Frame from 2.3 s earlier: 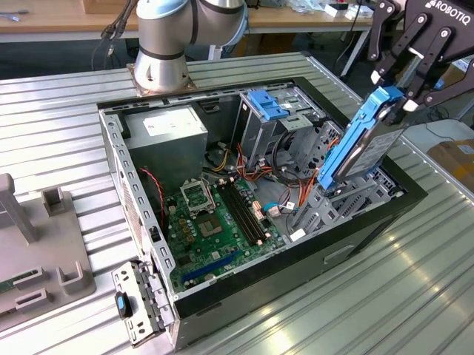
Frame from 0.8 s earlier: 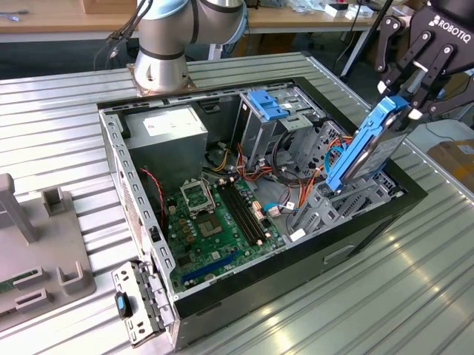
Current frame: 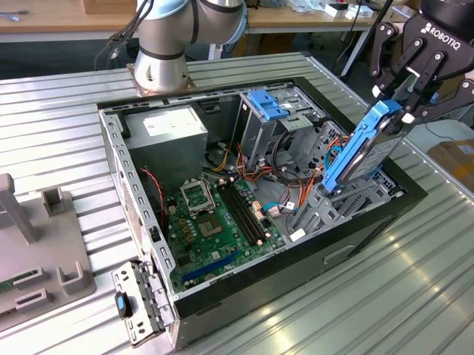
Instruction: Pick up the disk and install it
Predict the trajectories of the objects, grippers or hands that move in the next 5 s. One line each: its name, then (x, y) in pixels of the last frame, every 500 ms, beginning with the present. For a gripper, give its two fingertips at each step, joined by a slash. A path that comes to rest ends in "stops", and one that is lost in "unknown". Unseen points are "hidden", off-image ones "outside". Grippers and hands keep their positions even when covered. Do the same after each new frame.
hard disk in blue caddy: (371, 146) (369, 148) (367, 149) (366, 150) (365, 152) (365, 152) (365, 152) (364, 153) (363, 155) stops
gripper: (374, 115)/(390, 129) (372, 118)/(387, 132) (370, 118)/(385, 132) (368, 120)/(382, 134) (367, 121)/(382, 135) (365, 125)/(379, 138) (367, 122)/(381, 136) (367, 121)/(382, 135) (367, 121)/(382, 135) (366, 122)/(381, 135) (364, 126)/(378, 139)

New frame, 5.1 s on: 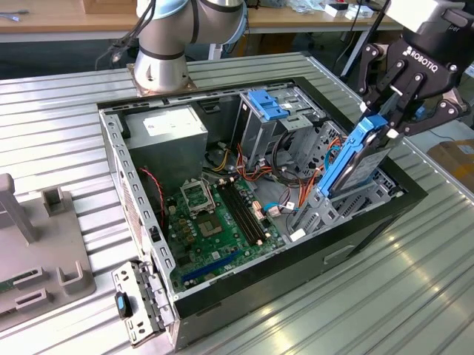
hard disk in blue caddy: (361, 158) (357, 164) (353, 170) (349, 176) (345, 182) (341, 188) (338, 193) (334, 199) (332, 202) stops
gripper: (362, 128)/(376, 141) (357, 137)/(370, 150) (352, 145)/(364, 159) (348, 151)/(361, 165) (346, 155)/(358, 168) (345, 153)/(360, 170) (347, 152)/(363, 169) (354, 150)/(370, 166) stops

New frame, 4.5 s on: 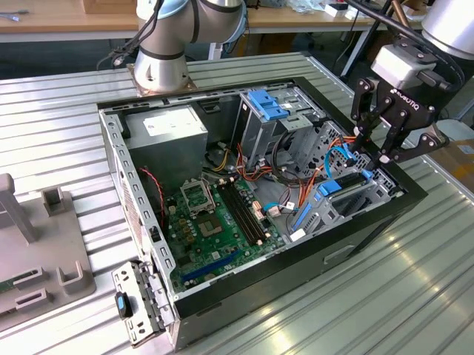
gripper: (357, 149)/(372, 165) (356, 149)/(372, 165) (356, 149)/(372, 165) (357, 148)/(373, 164) (358, 148)/(375, 163) (360, 146)/(378, 161) (360, 142)/(377, 157) (356, 138)/(373, 152) (359, 138)/(378, 151) (364, 137)/(382, 150) (366, 138)/(384, 150)

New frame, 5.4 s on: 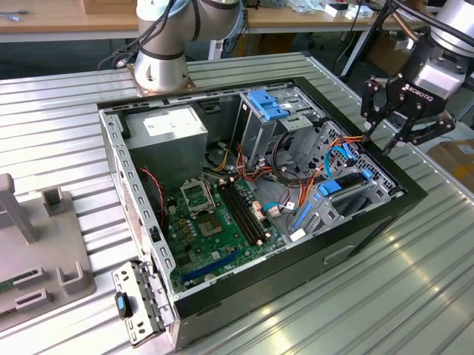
gripper: (367, 139)/(386, 150) (367, 140)/(386, 150) (366, 143)/(386, 150) (366, 144)/(385, 150) (366, 144)/(385, 150) (365, 143)/(385, 148) (365, 144)/(384, 148) (367, 143)/(386, 146) (366, 141)/(384, 144) (366, 139)/(384, 141) (365, 137)/(383, 140)

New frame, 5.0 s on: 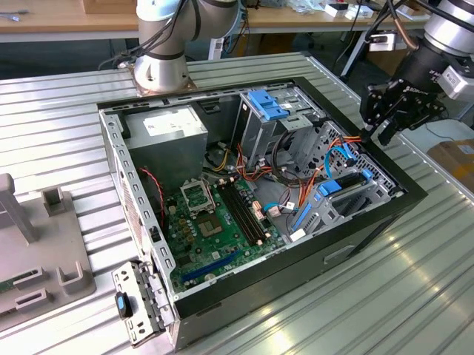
gripper: (365, 137)/(383, 140) (366, 137)/(383, 140) (367, 138)/(382, 140) (369, 138)/(379, 140) (368, 139)/(378, 140) (370, 139)/(376, 140) (371, 140)/(375, 140) (374, 137)/(377, 137) (374, 136)/(377, 137) (374, 136)/(377, 137) (369, 138)/(372, 138)

